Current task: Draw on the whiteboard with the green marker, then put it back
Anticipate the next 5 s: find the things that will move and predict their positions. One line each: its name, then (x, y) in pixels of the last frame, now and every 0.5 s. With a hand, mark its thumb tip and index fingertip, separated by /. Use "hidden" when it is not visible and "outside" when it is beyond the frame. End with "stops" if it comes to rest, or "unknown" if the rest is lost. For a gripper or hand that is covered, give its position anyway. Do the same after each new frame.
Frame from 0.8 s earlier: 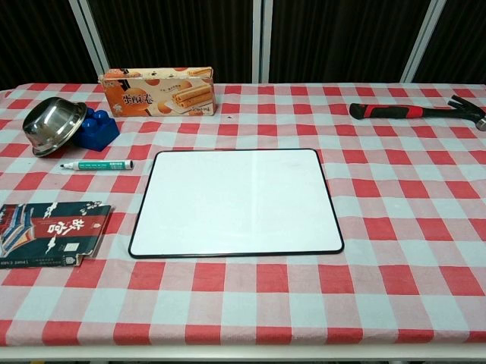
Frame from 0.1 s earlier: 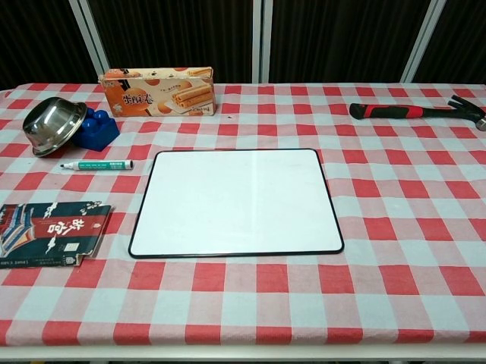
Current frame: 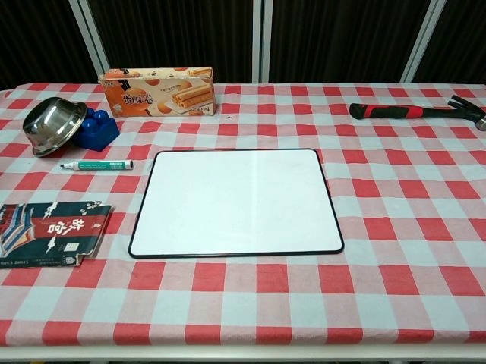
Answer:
green and white marker: (97, 165) (97, 165) (97, 165) (97, 165) (96, 166) (95, 168) (109, 152) (186, 140) (195, 149) (198, 159) (216, 166)
left five-fingered robot hand: outside (40, 127)/(58, 95) (72, 151)/(88, 125) (99, 171)/(113, 151) (106, 174)/(115, 158) (107, 173)/(114, 159) (122, 155)/(127, 140) (193, 138)/(197, 121) (202, 149)/(206, 133) (206, 159)/(210, 143) (224, 166)/(229, 151)

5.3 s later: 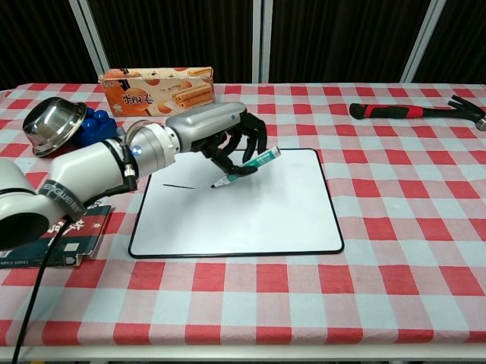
green and white marker: (247, 168) (233, 153) (210, 164) (200, 176) (201, 158) (205, 163) (215, 174) (197, 174) (140, 159) (108, 168) (110, 159)
left five-fingered robot hand: (255, 169)/(260, 153) (242, 153)/(247, 138) (219, 164)/(225, 149) (210, 176)/(215, 161) (211, 157)/(214, 142) (216, 162)/(218, 147) (226, 173)/(229, 158) (209, 176)/(214, 162) (152, 165)/(159, 152) (110, 177)/(134, 148) outside

